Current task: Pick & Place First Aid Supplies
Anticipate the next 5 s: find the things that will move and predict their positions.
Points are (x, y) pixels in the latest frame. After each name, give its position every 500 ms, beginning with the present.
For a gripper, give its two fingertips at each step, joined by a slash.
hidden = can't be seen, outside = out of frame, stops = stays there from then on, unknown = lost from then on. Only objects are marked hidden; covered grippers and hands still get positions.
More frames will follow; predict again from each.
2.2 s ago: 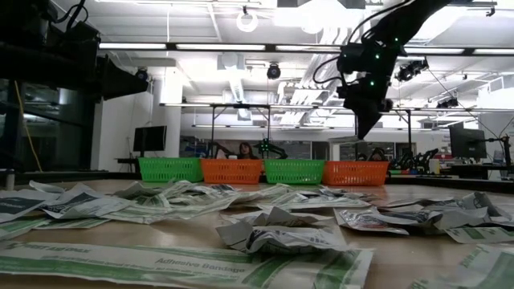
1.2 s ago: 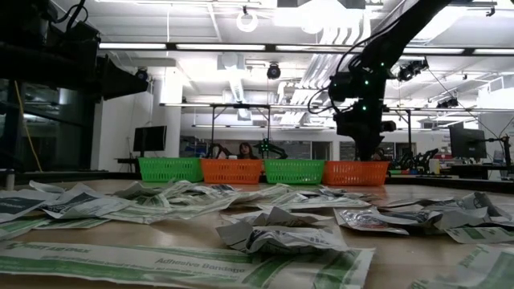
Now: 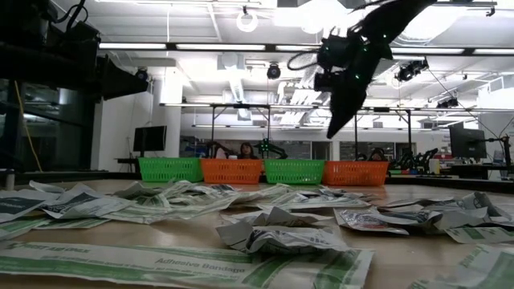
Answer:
green and white adhesive bandage: (305, 193) (305, 193) (305, 193) (305, 193) (305, 193) (305, 193) (305, 193) (306, 192) (309, 176) (318, 135) (310, 107)
robot's right gripper: (326, 136)/(326, 138) (316, 128)/(313, 134) (317, 131)/(316, 140) (317, 133)/(317, 142) (315, 161)/(316, 168) (325, 186)/(323, 190) (321, 196)/(318, 198) (330, 204)/(329, 204) (325, 165)/(325, 165) (334, 130)/(334, 130) (325, 105)/(325, 105)

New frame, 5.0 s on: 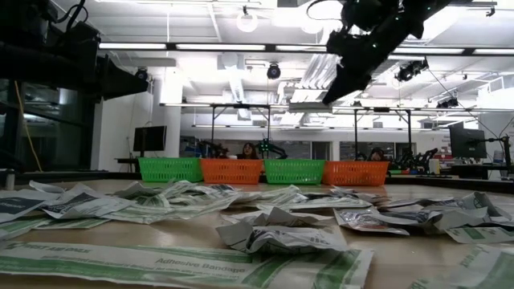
green and white adhesive bandage: (310, 107) (339, 142) hidden hidden hidden hidden hidden hidden hidden hidden hidden
small white wipe packet: (343, 195) (343, 195) (343, 195) (343, 195) (343, 195) (343, 195) (343, 195) (343, 195) (343, 195) (346, 196) (347, 184)
robot's right gripper: (325, 105)/(325, 105) (355, 140)/(355, 140) (358, 154)/(358, 154) (343, 146)/(347, 145) (310, 126)/(312, 127) (294, 124)/(292, 123) (330, 139)/(331, 144) (361, 141)/(348, 146) (365, 175)/(345, 175) (365, 199)/(345, 197) (358, 200)/(354, 200)

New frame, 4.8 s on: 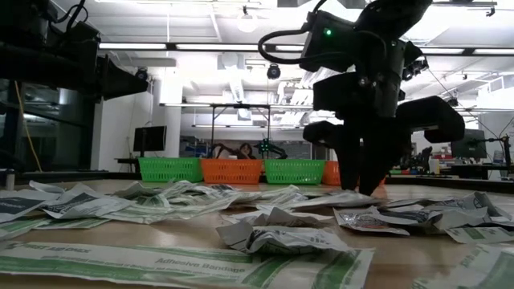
small white wipe packet: (348, 197) (346, 166) (343, 136) (341, 105) (335, 104) (329, 104) (326, 102) (324, 101) (324, 100) (321, 98) (307, 85)
robot's left gripper: (146, 88)/(148, 85) (146, 88)/(148, 85) (146, 88)/(148, 85) (146, 88)/(148, 85) (146, 88)/(148, 85) (146, 88)/(148, 85) (146, 88)/(148, 85) (146, 88)/(148, 85) (143, 91)/(146, 88) (144, 91)/(147, 87) (179, 71)/(183, 68)
robot's right gripper: (362, 201)/(350, 200) (356, 176)/(355, 176) (344, 118)/(344, 118) (345, 109)/(345, 109) (349, 110)/(349, 110) (338, 110)/(338, 110) (326, 102)/(326, 102) (327, 103)/(327, 103) (327, 103)/(327, 103) (328, 104)/(328, 104) (311, 86)/(311, 86)

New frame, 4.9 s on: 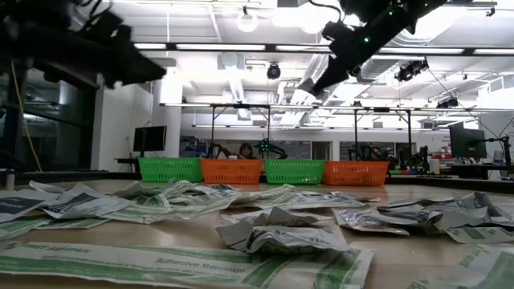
small white wipe packet: (310, 88) (293, 70) (284, 58) (284, 57) (284, 57) (283, 59) (282, 64) (258, 102) (247, 128) (238, 151) (239, 156)
robot's left gripper: (167, 74)/(171, 70) (228, 62)/(230, 58) (268, 61)/(272, 52) (279, 62)/(284, 52) (282, 56)/(285, 50) (283, 54)/(283, 54) (283, 54)/(283, 53) (254, 101)/(254, 101) (238, 132)/(238, 132) (239, 145)/(240, 144) (240, 143)/(242, 139)
robot's right gripper: (313, 89)/(313, 89) (291, 69)/(291, 69) (291, 61)/(291, 61) (289, 58)/(289, 58) (288, 59)/(288, 59) (287, 59)/(287, 59) (286, 57)/(287, 57) (309, 58)/(317, 56) (314, 63)/(321, 62) (315, 68)/(323, 67) (316, 72)/(324, 72)

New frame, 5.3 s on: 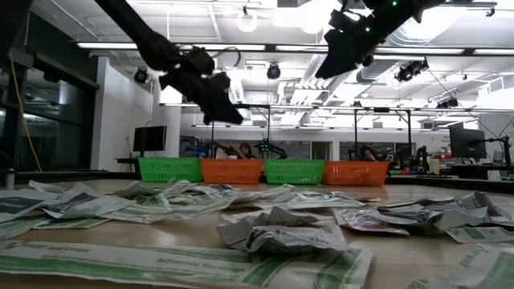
robot's left gripper: (240, 120)/(242, 116) (218, 117)/(216, 112) (202, 140)/(201, 135) (182, 169)/(183, 161) (182, 181)/(183, 172) (184, 184)/(185, 175) (189, 184)/(190, 174) (191, 187)/(192, 179) (177, 156)/(176, 152) (156, 109)/(153, 106) (139, 110)/(135, 106)
robot's right gripper: (316, 79)/(322, 80) (316, 81)/(319, 83) (318, 82)/(320, 85) (318, 82)/(319, 85) (318, 82)/(319, 85) (317, 81)/(319, 84) (317, 81)/(319, 84) (314, 83)/(314, 88) (298, 91)/(299, 97) (254, 115)/(255, 120) (226, 138)/(228, 143)

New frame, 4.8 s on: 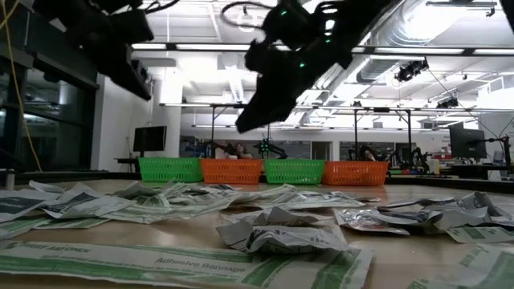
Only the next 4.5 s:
small white wipe packet: (211, 190) (211, 190) (211, 190) (211, 192) (209, 181) (212, 150) (234, 130) (235, 130) (239, 139) hidden
robot's left gripper: (147, 101)/(143, 97) (131, 111)/(126, 106) (132, 110)/(127, 105) (132, 110)/(127, 105) (131, 109)/(125, 104) (136, 103)/(131, 98) (148, 97)/(145, 92) (152, 97)/(152, 92) stops
robot's right gripper: (234, 127)/(236, 133) (227, 167)/(229, 170) (223, 180)/(226, 180) (219, 191)/(221, 190) (223, 188)/(223, 188) (216, 140)/(216, 140) (235, 126)/(235, 127) (236, 129)/(236, 129) (240, 138)/(240, 138) (237, 136)/(242, 140)

